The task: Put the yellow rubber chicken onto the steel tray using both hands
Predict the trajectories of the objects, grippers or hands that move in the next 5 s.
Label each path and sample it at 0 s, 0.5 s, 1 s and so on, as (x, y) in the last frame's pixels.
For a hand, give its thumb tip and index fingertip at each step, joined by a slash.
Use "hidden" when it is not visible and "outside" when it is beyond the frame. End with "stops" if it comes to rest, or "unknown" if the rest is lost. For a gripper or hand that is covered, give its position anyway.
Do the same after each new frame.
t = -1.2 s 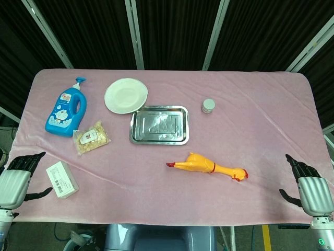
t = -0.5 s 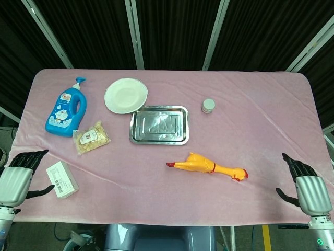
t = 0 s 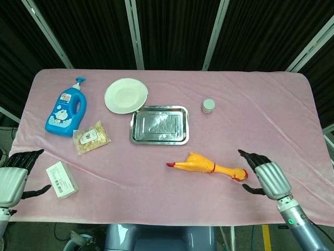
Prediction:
yellow rubber chicken: (207, 167) (207, 167) (207, 167) (206, 166) (204, 165) (196, 165) (182, 164) (169, 166) (167, 164) (167, 162) (169, 158)
left robot hand: (51, 186)/(44, 150) (48, 185)/(41, 150) (47, 185)/(40, 150) (47, 186)/(39, 151) (51, 185)/(45, 151) (71, 180)/(70, 147) (112, 174)/(116, 142) (148, 177)/(154, 148) (160, 172)/(164, 152) (163, 167)/(165, 152) (161, 168)/(166, 140)
right robot hand: (242, 185)/(238, 150) (225, 184)/(217, 155) (222, 178)/(216, 158) (221, 173)/(220, 162) (219, 172)/(220, 165) (212, 174)/(213, 167) (199, 173)/(200, 165) (188, 171)/(188, 164) (185, 169)/(185, 162) (185, 166)/(185, 159) (187, 163)/(188, 156)

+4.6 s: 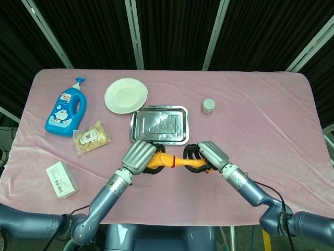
yellow rubber chicken: (167, 161) (169, 157) (171, 155) (174, 156) (175, 155) (177, 150) (175, 140) (156, 130) (152, 125) (154, 127) (157, 129)
left robot hand: (164, 166)/(165, 152) (160, 169)/(166, 136) (158, 168)/(163, 141) (161, 164)/(165, 144) (161, 161)/(166, 139) (150, 162)/(156, 128) (127, 165)/(129, 126) (109, 163)/(107, 123) (105, 162)/(102, 122) (100, 160)/(96, 121) (90, 159)/(85, 122)
right robot hand: (185, 166)/(185, 158) (188, 163)/(188, 155) (189, 161)/(189, 154) (191, 161)/(191, 154) (192, 161)/(193, 154) (194, 157)/(196, 150) (191, 147)/(194, 140) (172, 136)/(174, 131) (167, 131)/(169, 126) (175, 131)/(176, 111) (192, 134)/(193, 101)

